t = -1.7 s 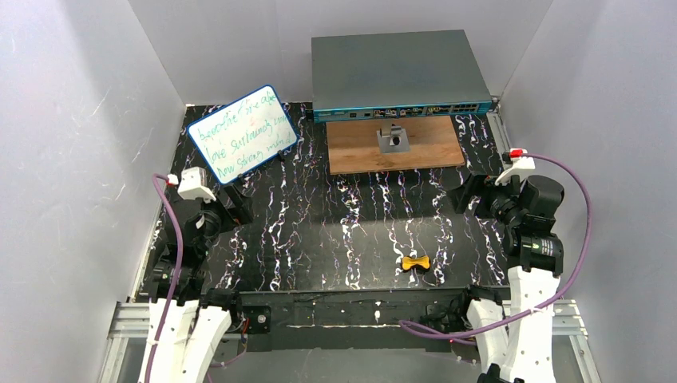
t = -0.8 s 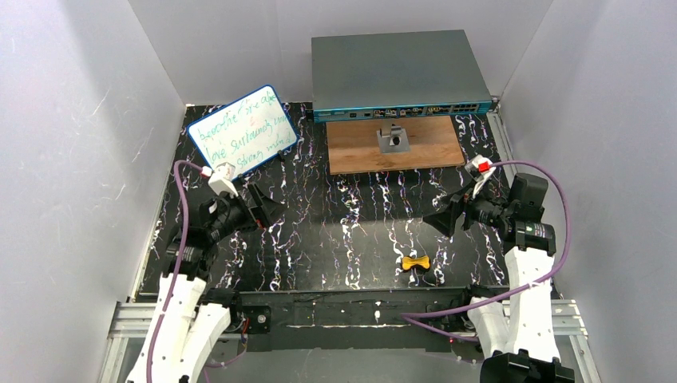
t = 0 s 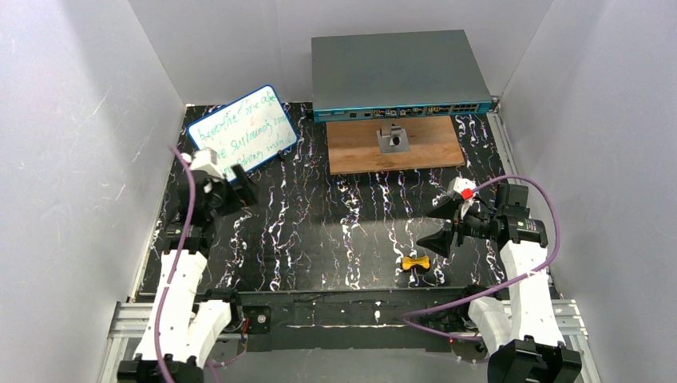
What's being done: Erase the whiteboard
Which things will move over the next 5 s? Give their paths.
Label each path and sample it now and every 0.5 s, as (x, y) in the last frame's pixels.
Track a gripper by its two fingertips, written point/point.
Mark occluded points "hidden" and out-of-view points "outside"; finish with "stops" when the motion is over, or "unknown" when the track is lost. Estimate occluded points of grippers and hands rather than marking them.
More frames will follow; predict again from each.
blue-framed whiteboard: (243, 134) (243, 134) (243, 134) (243, 134) (243, 134) (243, 134) (243, 134) (243, 134) (241, 130) (233, 118) (225, 105)
yellow and black eraser: (416, 263) (416, 263) (416, 263) (414, 262) (417, 242) (425, 219) stops
robot's left gripper: (231, 196)/(259, 186) (237, 189)/(260, 178) (241, 203)/(265, 193) (242, 203)/(265, 193) (241, 202)/(265, 193) (235, 197)/(260, 186) (222, 180)/(245, 165) (204, 177)/(223, 161) (212, 168)/(226, 158) (223, 155)/(224, 154) (218, 142)/(218, 142)
robot's right gripper: (417, 239)/(426, 214) (416, 248)/(423, 219) (422, 275)/(419, 246) (416, 269)/(412, 250) (413, 261)/(413, 260) (414, 221)/(414, 221) (423, 219)/(423, 219) stops

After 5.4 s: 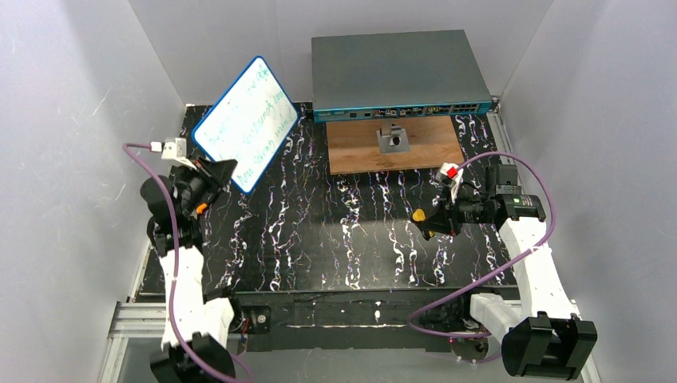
blue-framed whiteboard: (246, 124) (294, 191) (353, 231) (385, 233) (405, 233) (405, 232) (405, 232) (405, 231) (403, 230) (404, 232) (407, 237)
yellow and black eraser: (423, 223) (423, 227) (421, 233) (398, 231) (381, 227) (377, 223) (376, 227) (372, 225) (374, 214) (375, 220) (380, 231)
robot's left gripper: (234, 159)/(235, 159) (272, 211)/(273, 211) (321, 245)/(321, 245) (367, 246)/(368, 246) (377, 245)/(377, 245) (377, 244)/(378, 244) (376, 245)/(377, 245) (376, 246)/(376, 246) (376, 247)/(376, 247) stops
robot's right gripper: (420, 223)/(421, 222) (420, 226)/(421, 225) (419, 234)/(419, 233) (399, 231)/(399, 230) (377, 220)/(378, 219) (378, 225)/(378, 224) (380, 212)/(380, 212) (371, 222)/(371, 221) (373, 214)/(373, 213) (376, 212)/(377, 211) (382, 231)/(382, 231)

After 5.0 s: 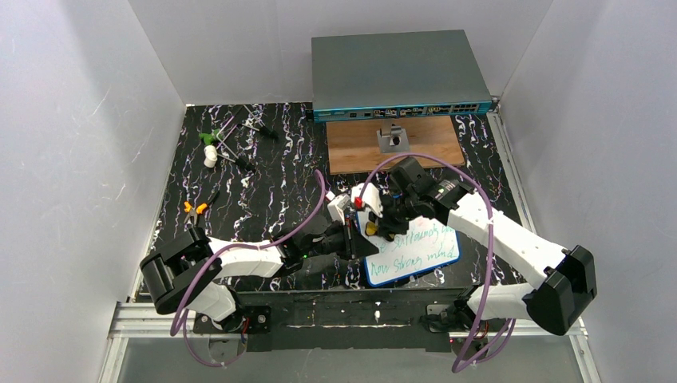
yellow and black eraser: (380, 232) (385, 223) (380, 215) (381, 222) (391, 229) (389, 231) (388, 233) (394, 233) (392, 234) (389, 226) (394, 231)
robot's right gripper: (379, 229)/(379, 229) (384, 216)/(384, 215) (379, 214)/(379, 213) (385, 209)/(385, 208) (387, 232)/(387, 232) (389, 228)/(389, 227) (392, 219)/(392, 219) (387, 237)/(387, 236) (390, 227)/(391, 227) (393, 228)/(394, 227) (387, 230)/(387, 230)

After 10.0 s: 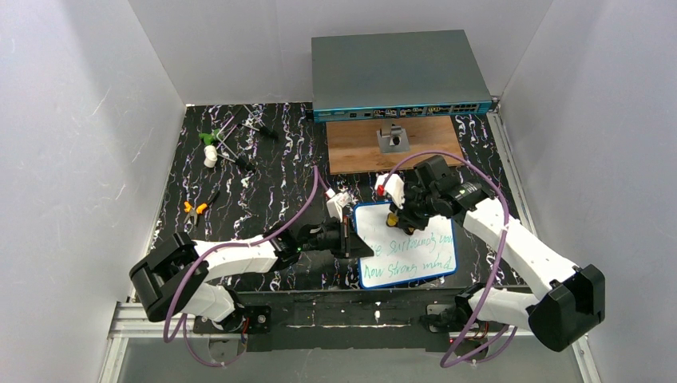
yellow and black eraser: (401, 224) (398, 230) (399, 224) (400, 225) (402, 227) (401, 223) (403, 221) (405, 215) (404, 208) (403, 219) (410, 226)
robot's right gripper: (400, 221)/(400, 221) (395, 230)/(395, 229) (398, 221)/(398, 220) (408, 225)/(409, 224) (401, 225)/(402, 224) (404, 218)/(404, 217) (404, 213)/(404, 213) (400, 214)/(400, 214) (406, 218)/(406, 218) (408, 210)/(409, 209) (408, 228)/(408, 228)

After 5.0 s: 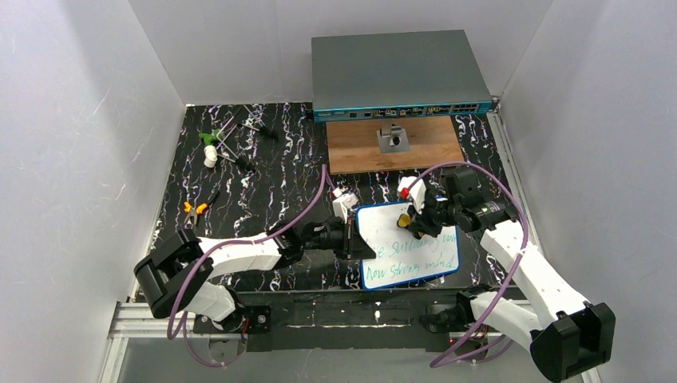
yellow and black eraser: (410, 226) (410, 223) (410, 219) (412, 219) (412, 237) (415, 238) (413, 222) (416, 233) (417, 242) (417, 238) (417, 234)
robot's right gripper: (410, 224)/(410, 224) (411, 204)/(411, 203) (409, 235)/(409, 235) (414, 218)/(414, 218) (411, 228)/(412, 228) (415, 236)/(416, 236) (413, 219)/(414, 219) (418, 243)/(418, 242) (418, 229)/(418, 228) (414, 234)/(414, 233) (418, 215)/(418, 215)

